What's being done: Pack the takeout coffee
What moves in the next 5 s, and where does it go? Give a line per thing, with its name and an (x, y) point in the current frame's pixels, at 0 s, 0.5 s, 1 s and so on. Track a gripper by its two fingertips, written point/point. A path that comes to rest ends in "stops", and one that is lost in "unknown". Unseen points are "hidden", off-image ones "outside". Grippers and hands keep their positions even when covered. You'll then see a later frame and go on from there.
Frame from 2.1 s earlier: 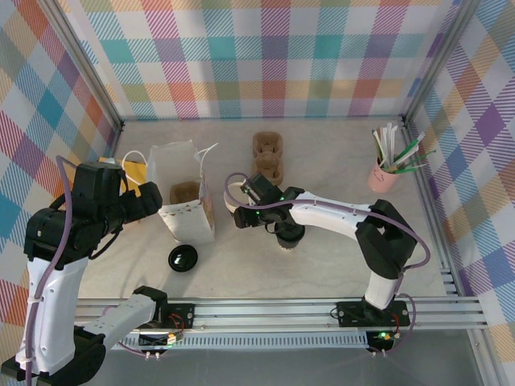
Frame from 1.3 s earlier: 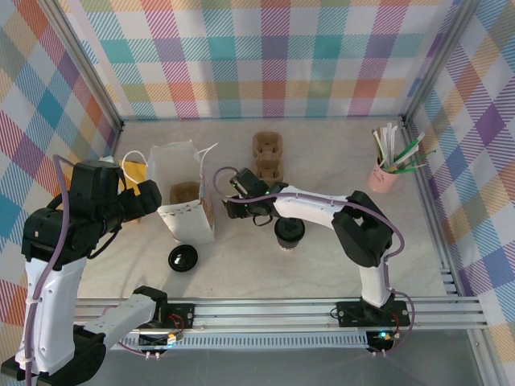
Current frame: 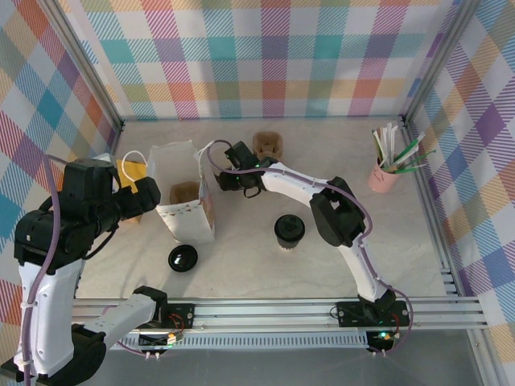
white paper bag: (183, 194) (183, 194) (183, 194) (187, 195) (192, 197) (197, 199) (223, 203) (236, 205) (241, 207) stops
brown pulp cup carrier: (188, 203) (188, 203) (188, 203) (193, 204) (197, 205) (201, 206) (225, 210) (237, 213) (241, 215) stops
robot's left gripper: (114, 201)/(150, 188) (127, 205)/(158, 196) (141, 200)/(164, 193) (158, 198)/(170, 195) (163, 198)/(173, 195) (171, 199)/(181, 195) (185, 196)/(202, 191) (193, 192)/(210, 187) (192, 190)/(210, 186) (184, 189)/(209, 183) (179, 191)/(207, 184)
robot's right gripper: (225, 183)/(236, 181) (223, 180)/(239, 177) (242, 186)/(262, 182) (211, 189)/(227, 183) (202, 186)/(209, 184) (221, 185)/(222, 185) (252, 190)/(252, 190) (269, 202)/(275, 201) (270, 204)/(295, 196) (295, 225)/(317, 217) (283, 232)/(307, 222)

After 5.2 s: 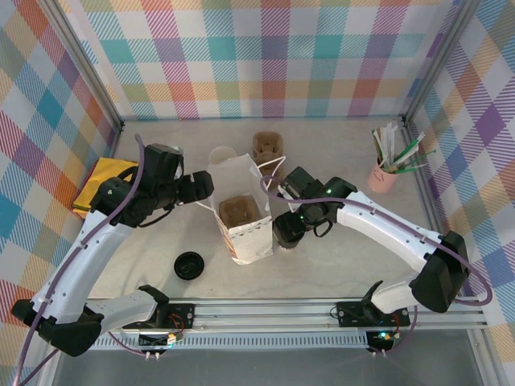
black lidded coffee cup: (289, 232) (289, 232) (289, 232) (291, 232) (301, 230) (313, 230) (319, 231) stops
robot's left gripper: (179, 190)/(207, 184) (178, 190)/(207, 185) (179, 190)/(207, 186) (178, 191)/(207, 186) (178, 191)/(207, 187) (174, 194)/(203, 190) (176, 194)/(205, 191) (175, 195)/(207, 194) (178, 197)/(209, 197) stops
robot's right gripper: (281, 232)/(304, 221) (281, 236)/(301, 222) (281, 236)/(300, 221) (283, 234)/(299, 222) (293, 227)/(312, 219) (307, 225)/(328, 224) (308, 225)/(334, 228) (305, 227)/(333, 222) (307, 231)/(332, 221) stops

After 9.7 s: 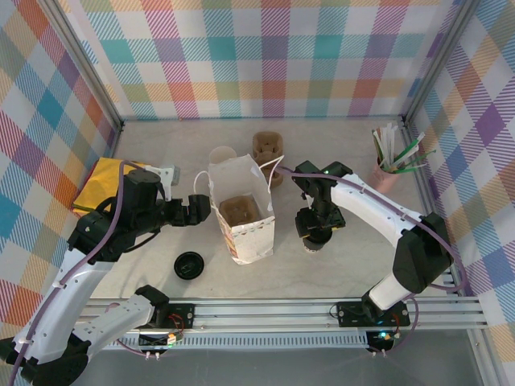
white paper bag: (243, 208) (243, 208) (243, 208) (243, 208) (243, 208) (243, 208) (250, 206) (258, 203) (260, 203) stops
brown pulp cup carrier: (242, 216) (242, 216) (242, 216) (242, 216) (242, 216) (242, 216) (248, 214) (255, 213) (257, 212) stops
black lidded coffee cup: (316, 234) (316, 234) (316, 222) (318, 214) (319, 206) (315, 198) (310, 191) (309, 185) (302, 187) (285, 191) (272, 189)
robot's left gripper: (176, 202)/(207, 202) (175, 200)/(206, 201) (171, 195)/(202, 194) (183, 194)/(211, 192) (149, 186)/(181, 179) (156, 227)/(183, 215) (201, 238)/(223, 229) (213, 237)/(234, 229) (216, 238)/(237, 230) stops
robot's right gripper: (306, 235)/(329, 229) (308, 234)/(328, 229) (308, 224)/(329, 220) (311, 213)/(334, 208) (314, 206)/(337, 201) (315, 199)/(338, 193) (309, 192)/(332, 188) (311, 188)/(333, 183) (308, 190)/(329, 185) (286, 194)/(308, 188) (270, 191)/(291, 184)

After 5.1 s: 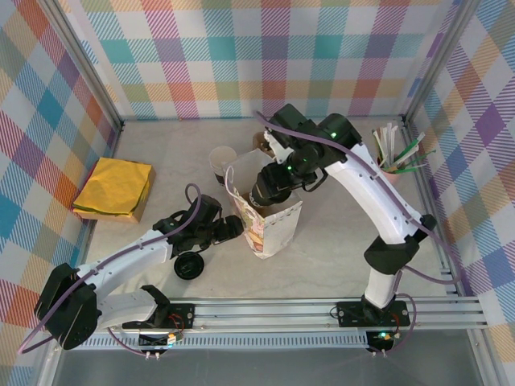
white paper bag: (264, 203) (264, 203) (263, 203) (263, 203) (263, 203) (264, 203) (269, 207) (274, 212) stops
brown pulp cup carrier: (260, 212) (260, 212) (259, 212) (259, 212) (259, 212) (260, 212) (265, 215) (271, 220) stops
black lidded coffee cup: (270, 189) (265, 194) (263, 199) (263, 203) (264, 205) (266, 207) (274, 213) (281, 219) stops
robot's left gripper: (218, 236)/(239, 228) (218, 235)/(238, 227) (215, 233)/(236, 225) (208, 232)/(230, 225) (192, 225)/(214, 214) (199, 208)/(219, 197) (206, 209)/(225, 198) (214, 216)/(233, 205) (201, 213)/(223, 202) (189, 217)/(213, 205) (180, 213)/(204, 205)
robot's right gripper: (266, 191)/(288, 183) (258, 196)/(279, 187) (256, 198)/(277, 189) (257, 203)/(278, 193) (257, 206)/(278, 196) (259, 210)/(279, 200) (267, 216)/(287, 205) (277, 224)/(298, 214) (273, 222)/(294, 213) stops

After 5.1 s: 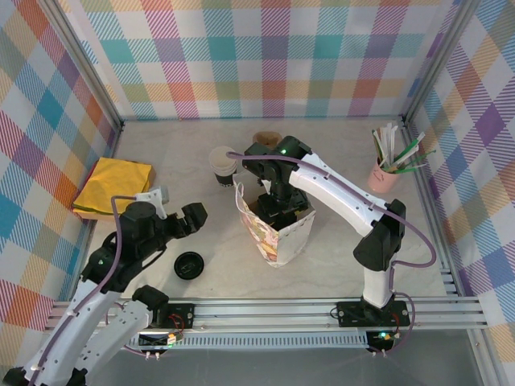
robot's right gripper: (271, 223)/(292, 214) (271, 224)/(292, 215) (273, 229)/(293, 220) (273, 231)/(293, 222) (274, 233)/(295, 225) (275, 233)/(295, 224) (277, 232)/(298, 224) stops

